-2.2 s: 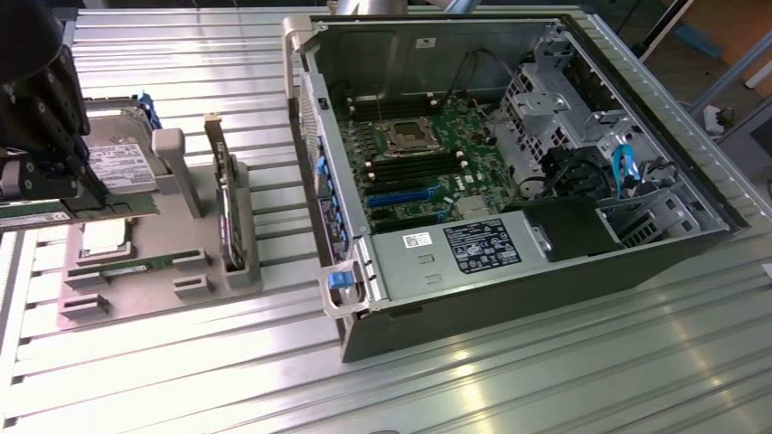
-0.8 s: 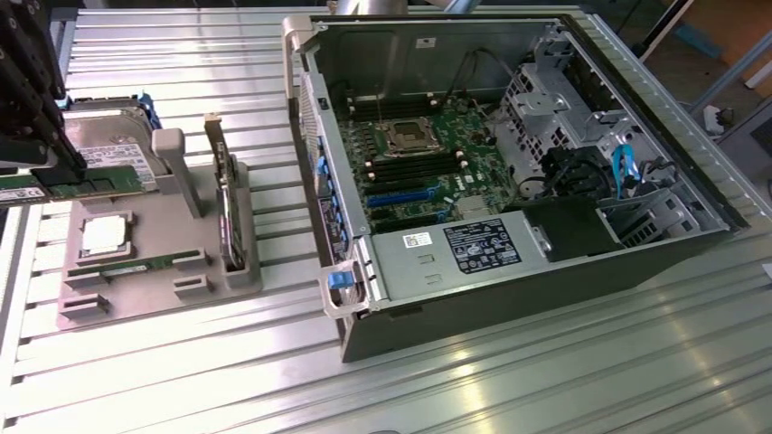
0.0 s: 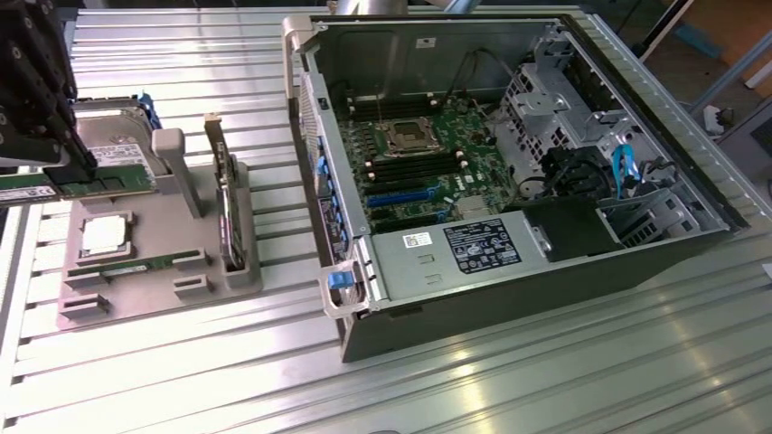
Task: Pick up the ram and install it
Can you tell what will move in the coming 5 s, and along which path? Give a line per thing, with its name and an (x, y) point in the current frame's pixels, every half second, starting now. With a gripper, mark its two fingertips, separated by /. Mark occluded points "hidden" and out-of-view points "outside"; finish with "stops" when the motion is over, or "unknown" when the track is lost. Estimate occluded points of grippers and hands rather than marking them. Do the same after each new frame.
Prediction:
green RAM stick: (41, 188) (61, 185) (81, 183) (102, 180) (125, 177) (147, 174) (168, 171) (186, 169) (204, 167) (220, 165) (236, 163)
gripper: (83, 171)/(83, 174) (102, 169)/(102, 172) (125, 167)/(124, 169) (144, 165)/(143, 167) (170, 162)/(170, 164) (187, 160)/(187, 162) (212, 157)/(212, 160) (230, 155)/(230, 158) (247, 154)/(247, 156) (261, 152)/(261, 154) (276, 150)/(276, 152)

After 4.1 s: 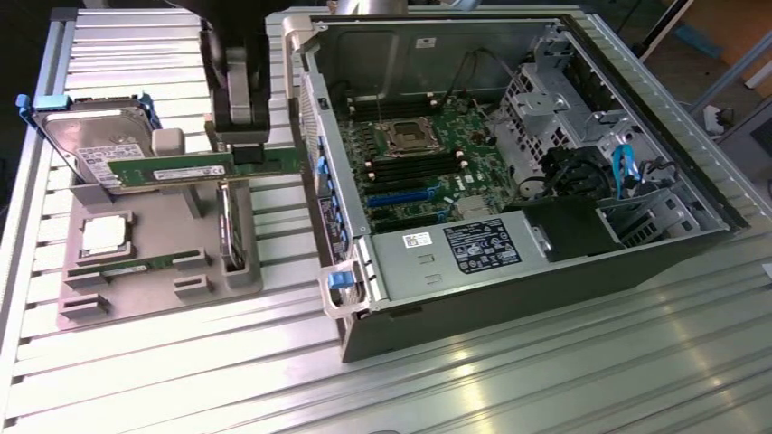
green RAM stick: (207, 166) (223, 165) (239, 163) (255, 161) (271, 159) (286, 157) (301, 155) (316, 153) (331, 151) (349, 149) (364, 147)
gripper: (250, 153)/(250, 155) (264, 152)/(264, 154) (278, 150)/(279, 152) (294, 148)/(294, 150) (310, 146)/(311, 149) (326, 145)/(326, 147) (339, 143)/(340, 145) (353, 142)/(353, 144) (370, 140)/(370, 142) (383, 138)/(383, 140) (396, 136)/(397, 138)

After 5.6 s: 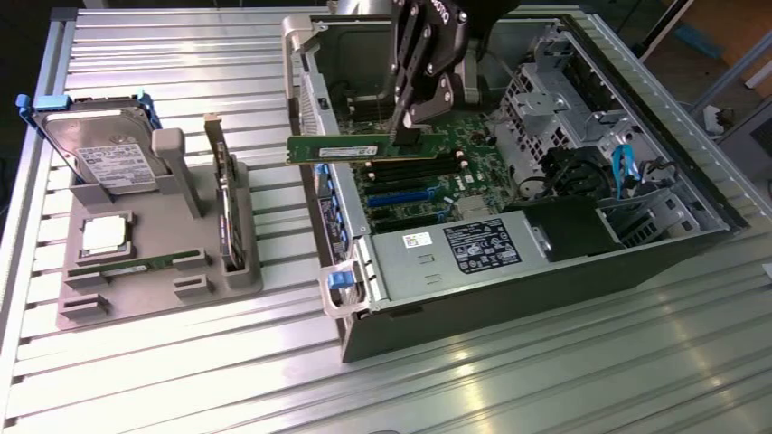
green RAM stick: (365, 147) (381, 148) (398, 147) (416, 145) (445, 142) (472, 139) (501, 136) (508, 132) (509, 129) (508, 122) (501, 112)
gripper: (400, 136)/(400, 138) (411, 135)/(411, 137) (423, 134)/(423, 136) (441, 132)/(442, 134) (471, 129)/(472, 131) (499, 126)/(500, 128) (530, 122)/(531, 124) (544, 121)/(545, 123) (543, 120)/(544, 121) (538, 112)/(539, 113) (531, 100)/(532, 101)

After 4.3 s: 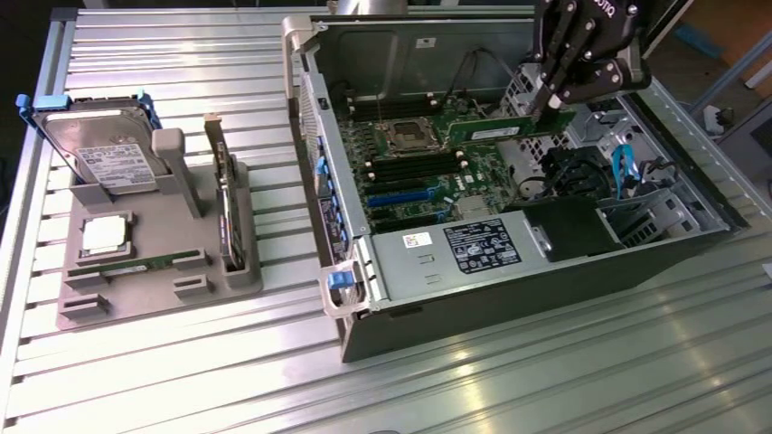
green RAM stick: (510, 127) (504, 116) (497, 106) (490, 95) (484, 85) (480, 79) (476, 72) (472, 65) stops
gripper: (541, 116)/(542, 117) (534, 105)/(535, 107) (527, 93)/(528, 94) (519, 80)/(520, 81) (513, 70)/(514, 72) (508, 62)/(509, 63) (503, 53)/(504, 55) (499, 47)/(500, 48) stops

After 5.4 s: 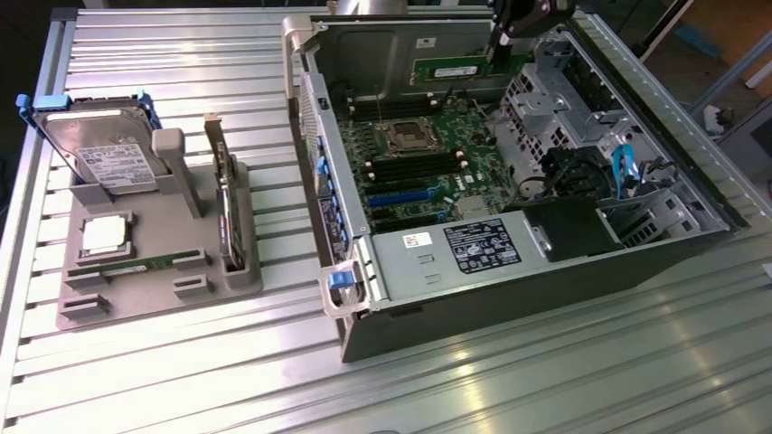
green RAM stick: (468, 68) (465, 75) (463, 82) (460, 89) (457, 96) (454, 103) (451, 110) (448, 118) (445, 125) (442, 131) (439, 137)
gripper: (497, 52)/(497, 54) (494, 58)/(495, 59) (491, 65)/(492, 66) (487, 72)/(488, 73) (484, 79)/(485, 80) (479, 89)/(480, 90) (477, 95)/(477, 96) (473, 103)/(473, 105) (470, 110)/(470, 111) (467, 116)/(468, 117) (464, 123)/(465, 124)

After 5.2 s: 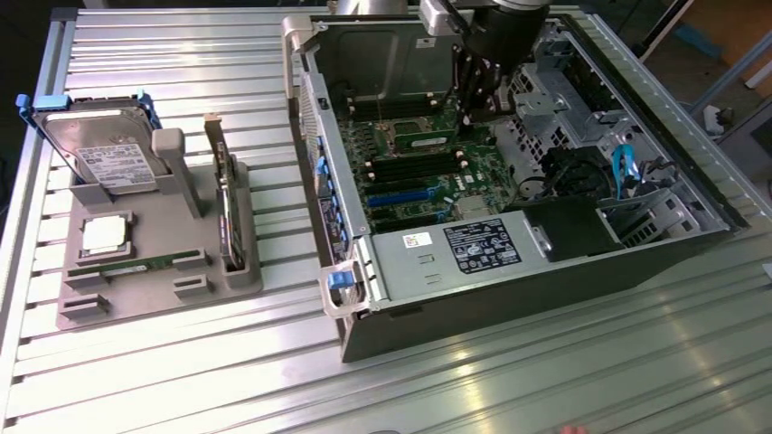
green RAM stick: (438, 139) (436, 144) (434, 151) (432, 154) (431, 154) (427, 155) (425, 156) stops
gripper: (463, 125)/(463, 126) (461, 130)/(461, 131) (458, 137)/(458, 138) (456, 140)/(457, 141) (455, 141)/(456, 142) (451, 141)/(451, 142) (449, 143)/(449, 144) (446, 144)/(447, 145) stops

